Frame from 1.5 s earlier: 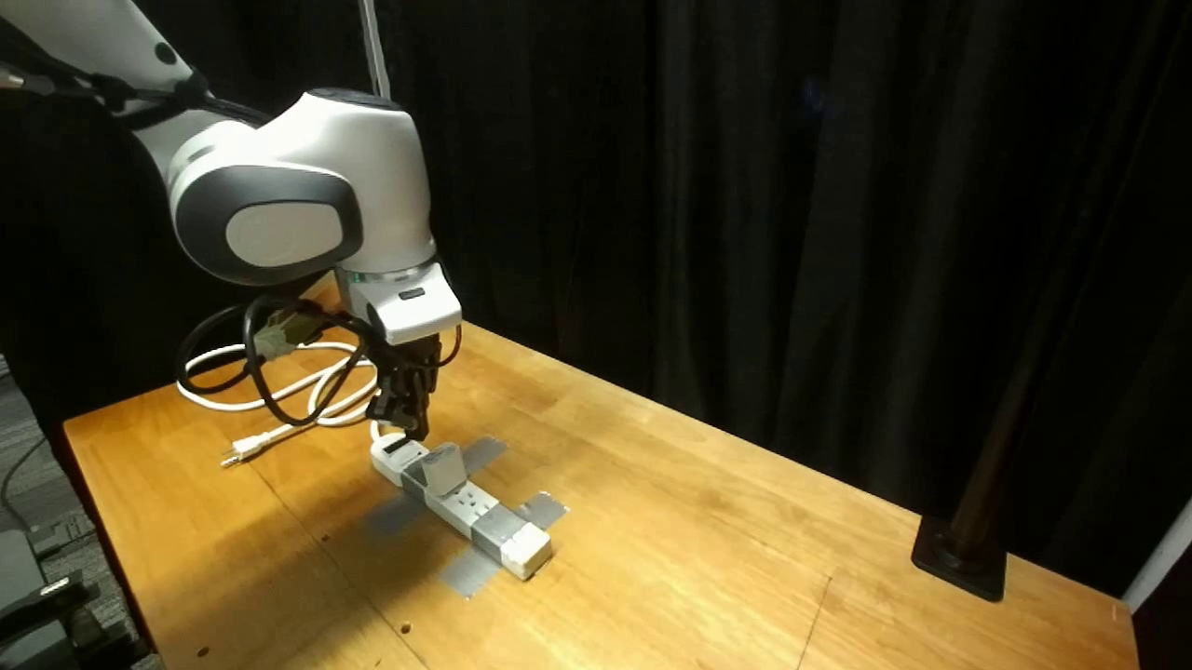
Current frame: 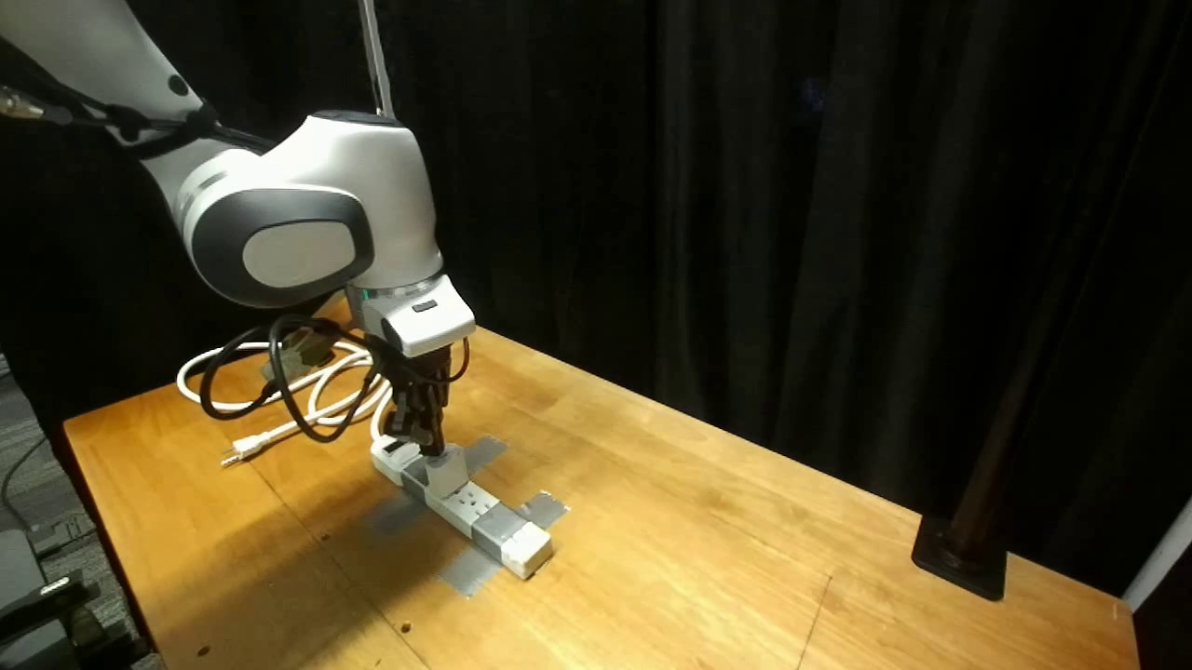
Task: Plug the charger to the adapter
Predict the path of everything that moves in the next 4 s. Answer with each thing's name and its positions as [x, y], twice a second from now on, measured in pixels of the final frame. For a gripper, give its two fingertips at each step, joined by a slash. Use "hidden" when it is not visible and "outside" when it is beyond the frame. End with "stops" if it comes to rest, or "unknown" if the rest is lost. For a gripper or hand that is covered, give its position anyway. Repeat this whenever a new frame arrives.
gripper: [432, 456]/[434, 451] [440, 452]/[442, 448] [466, 434]/[468, 429] [475, 463]/[477, 459] [453, 462]/[455, 458] [442, 458]/[445, 453] [443, 467]/[446, 462] [428, 473]/[432, 469] [322, 543]/[326, 539]

